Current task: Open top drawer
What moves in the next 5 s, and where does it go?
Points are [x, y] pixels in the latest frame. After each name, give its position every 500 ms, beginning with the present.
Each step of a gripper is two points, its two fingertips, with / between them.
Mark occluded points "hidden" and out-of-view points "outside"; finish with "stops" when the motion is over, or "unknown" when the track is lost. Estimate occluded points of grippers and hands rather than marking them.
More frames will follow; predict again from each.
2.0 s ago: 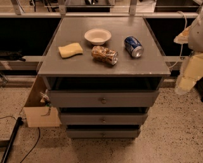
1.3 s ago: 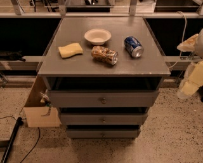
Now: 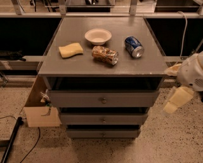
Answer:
robot gripper with yellow fingers: [165, 72]/[164, 114] [155, 79]/[152, 117] [150, 83]/[146, 119] [146, 84]/[140, 116] [141, 82]/[134, 112] [139, 88]/[133, 118] [136, 88]/[129, 117] [133, 86]/[126, 115] [130, 86]/[121, 114] [128, 86]/[119, 113] [128, 87]/[119, 112]

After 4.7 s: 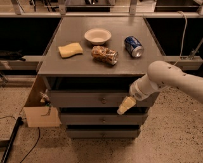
gray top drawer: [103, 94] [103, 94] [103, 94] [103, 95] [103, 96] [103, 96] [103, 96] [103, 96] [103, 97] [103, 99] [103, 99]
robot gripper with yellow fingers: [129, 86]/[119, 113] [128, 87]/[119, 111] [126, 90]/[120, 105] [126, 93]/[123, 100] [126, 94]/[123, 99] [126, 94]/[123, 99] [125, 94]/[123, 99] [126, 90]/[120, 109] [127, 93]/[120, 111] [126, 96]/[122, 108] [126, 98]/[123, 108]

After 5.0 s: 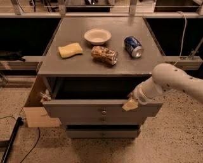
gray top drawer: [103, 99] [103, 99] [103, 99] [103, 101] [103, 102] [103, 104] stops
robot gripper with yellow fingers: [126, 98]/[123, 108] [127, 96]/[122, 110] [129, 92]/[121, 118] [128, 98]/[122, 116] [127, 103]/[123, 114] [126, 106]/[124, 117] [126, 107]/[124, 117] [128, 105]/[124, 119] [132, 101]/[124, 122] [134, 99]/[125, 123] [133, 103]/[125, 122]

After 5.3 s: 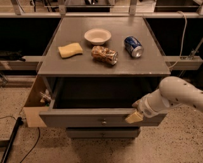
gray top drawer: [103, 105] [103, 106] [103, 106] [103, 106] [103, 106] [103, 106] [103, 106] [103, 106] [103, 108] [103, 109] [103, 109]
robot gripper with yellow fingers: [132, 105]/[126, 120] [131, 109]/[127, 121] [130, 110]/[127, 122] [130, 110]/[127, 122] [130, 110]/[127, 122] [131, 109]/[126, 122] [134, 104]/[125, 128] [134, 104]/[125, 129] [133, 109]/[126, 129] [131, 114]/[126, 129] [131, 114]/[127, 129]

